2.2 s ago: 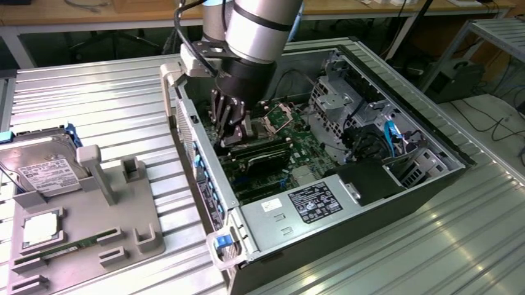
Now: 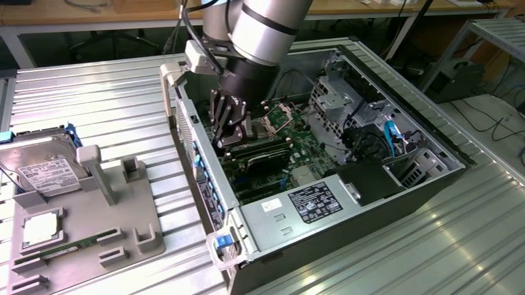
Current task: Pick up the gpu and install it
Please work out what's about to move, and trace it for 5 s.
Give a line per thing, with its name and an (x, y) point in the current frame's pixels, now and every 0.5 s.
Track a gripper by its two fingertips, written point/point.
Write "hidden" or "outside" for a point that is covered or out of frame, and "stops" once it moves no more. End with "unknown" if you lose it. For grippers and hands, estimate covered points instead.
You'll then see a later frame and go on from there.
gripper: (215, 156)/(216, 156) (219, 156)/(220, 156) (224, 154)/(224, 154) (226, 153)/(226, 153) (230, 152)/(230, 152) (235, 151)/(235, 152) (239, 151)/(239, 151) (241, 154)/(241, 154) (241, 157)/(241, 157) (237, 158)/(237, 158) (234, 157)/(234, 158)

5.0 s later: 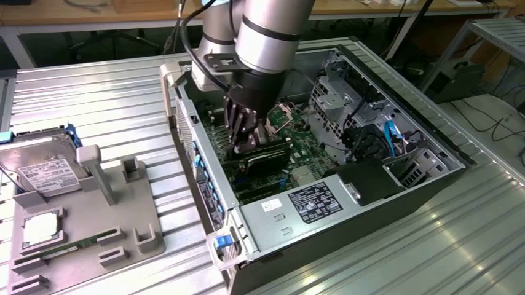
gripper: (234, 157)/(234, 158) (230, 158)/(230, 158) (225, 160)/(225, 160) (222, 159)/(222, 159) (220, 159)/(220, 159) (218, 158)/(218, 159) (215, 158)/(215, 158) (222, 156)/(222, 157) (224, 156)/(224, 156) (229, 154)/(229, 155) (236, 153)/(236, 153)

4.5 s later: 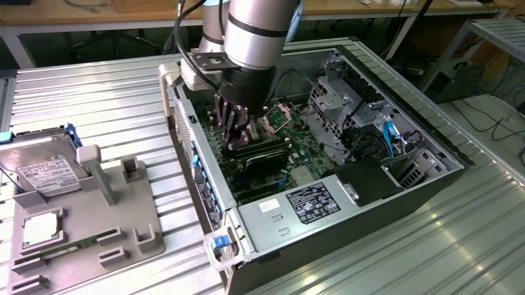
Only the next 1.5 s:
gripper: (229, 154)/(229, 155) (236, 153)/(236, 153) (241, 152)/(241, 152) (241, 151)/(241, 151)

